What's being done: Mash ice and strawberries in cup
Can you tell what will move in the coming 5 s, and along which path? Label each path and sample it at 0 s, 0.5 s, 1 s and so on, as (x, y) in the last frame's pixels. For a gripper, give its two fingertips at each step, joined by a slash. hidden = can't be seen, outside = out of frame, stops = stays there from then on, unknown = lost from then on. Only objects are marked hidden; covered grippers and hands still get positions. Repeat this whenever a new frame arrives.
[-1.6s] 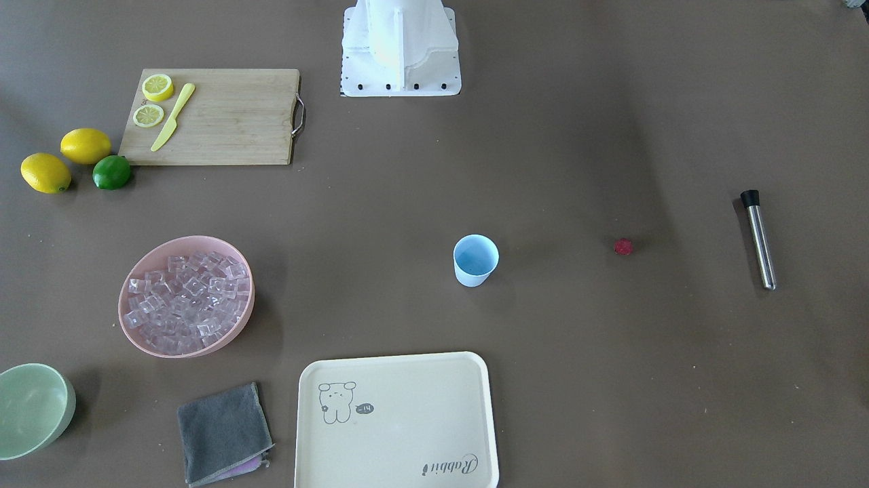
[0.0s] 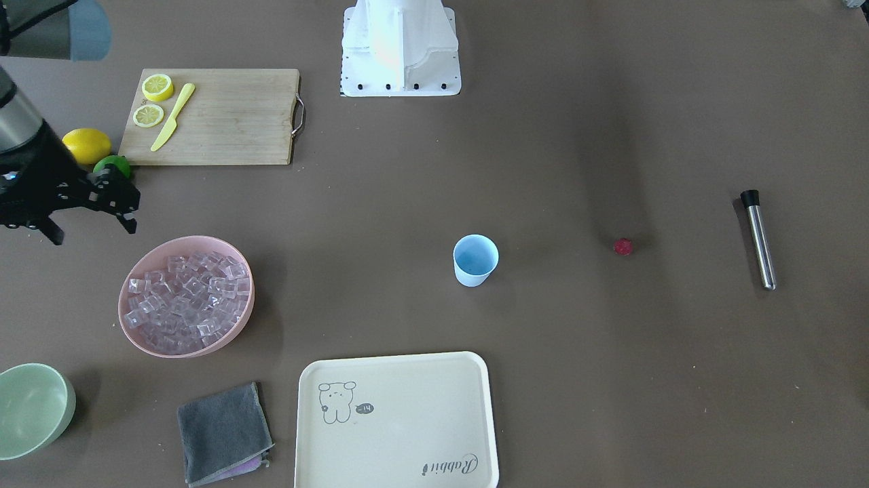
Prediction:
robot's right gripper: (127, 230)/(59, 240) (187, 250)/(122, 248) (208, 264)/(148, 254) (207, 280)/(153, 265) (212, 288)/(161, 274) (212, 290)/(168, 277) (209, 293)/(170, 282) (210, 292)/(180, 284) (211, 294)/(181, 286) (205, 298)/(179, 288) (201, 299)/(176, 289)

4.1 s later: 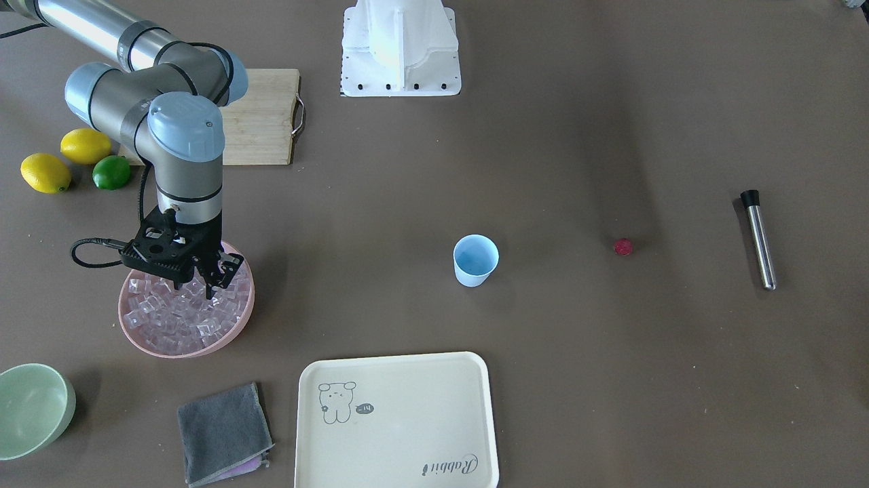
clear ice cube: (196, 286) (192, 288) (190, 290) (195, 288) (200, 286) (211, 282) (252, 269) (329, 260) (405, 250) (466, 243) (475, 248)
robot's right gripper: (210, 295)/(181, 286) (204, 298)/(178, 288) (201, 299)/(176, 289) (203, 296)/(183, 288) (202, 294)/(187, 288) (217, 289)/(201, 284) (268, 276)/(250, 275) (385, 281)/(368, 281) (464, 241)/(448, 242) (477, 248)/(461, 250) (485, 252)/(468, 254)

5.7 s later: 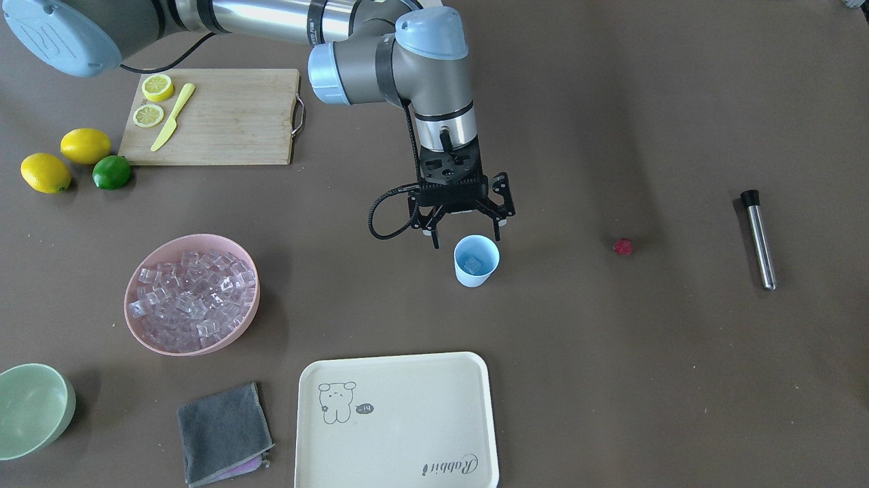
robot's right gripper: (493, 239)/(438, 246) (377, 279)/(316, 272) (234, 312)/(166, 304) (201, 331)/(142, 306) (166, 342)/(115, 314) (150, 346)/(105, 318) (173, 336)/(133, 311) (165, 333)/(129, 310) (151, 322)/(122, 293) (148, 316)/(122, 286) (163, 311)/(138, 285)

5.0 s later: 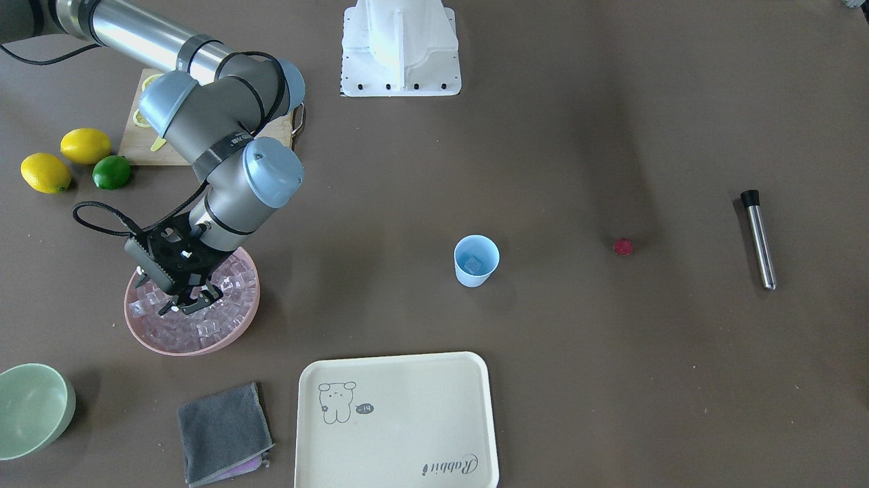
clear ice cube: (139, 309) (139, 309) (139, 309) (138, 309) (136, 310) (170, 300) (247, 278) (330, 256) (442, 234) (482, 231) (483, 238)
robot's right gripper: (163, 311)/(138, 285) (158, 310)/(136, 287) (160, 318)/(138, 295) (154, 322)/(133, 300) (139, 320)/(122, 301) (143, 316)/(131, 303) (180, 306)/(167, 293) (346, 257)/(330, 249) (465, 236)/(448, 235) (496, 231)/(480, 232) (494, 240)/(478, 241)

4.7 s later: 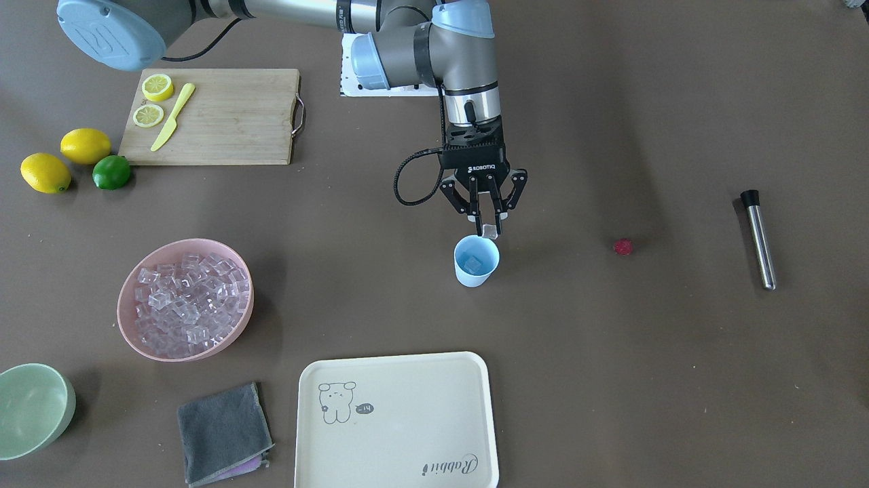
clear ice cube: (489, 232) (480, 241) (478, 257) stops
robot's right gripper: (498, 233)/(482, 234) (490, 245)/(474, 246) (491, 248)/(468, 250) (484, 244)/(430, 246) (326, 292)/(266, 283) (210, 323)/(150, 305) (180, 321)/(125, 301) (191, 315)/(146, 298) (188, 313)/(153, 299) (178, 315)/(142, 301) (169, 314)/(138, 301)

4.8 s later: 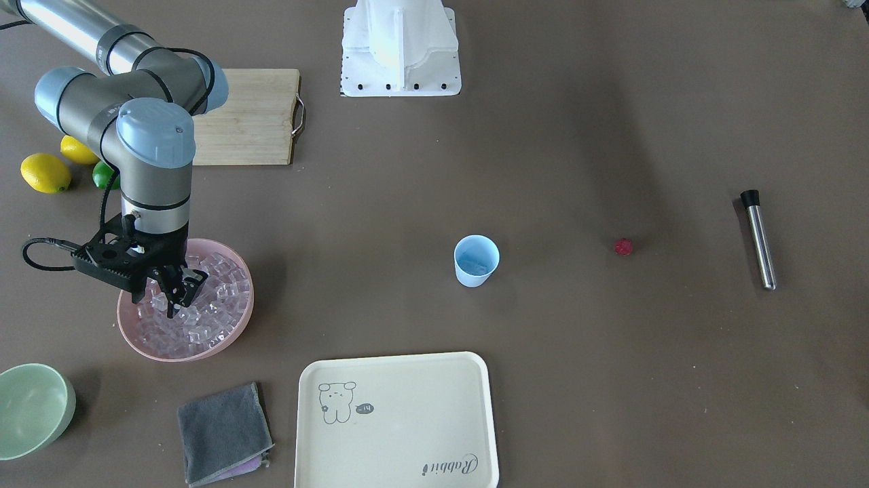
clear ice cube: (160, 300) (161, 301) (161, 302) (209, 290) (273, 272) (337, 255) (407, 256) (464, 258) (469, 259) stops
robot's right gripper: (173, 314)/(139, 300) (176, 312)/(145, 300) (178, 310)/(155, 301) (169, 312)/(156, 305) (188, 306)/(174, 301) (333, 267)/(318, 262) (467, 257)/(451, 255) (472, 261)/(457, 262) (480, 254)/(466, 256) (473, 258)/(430, 264) (317, 285)/(259, 294)

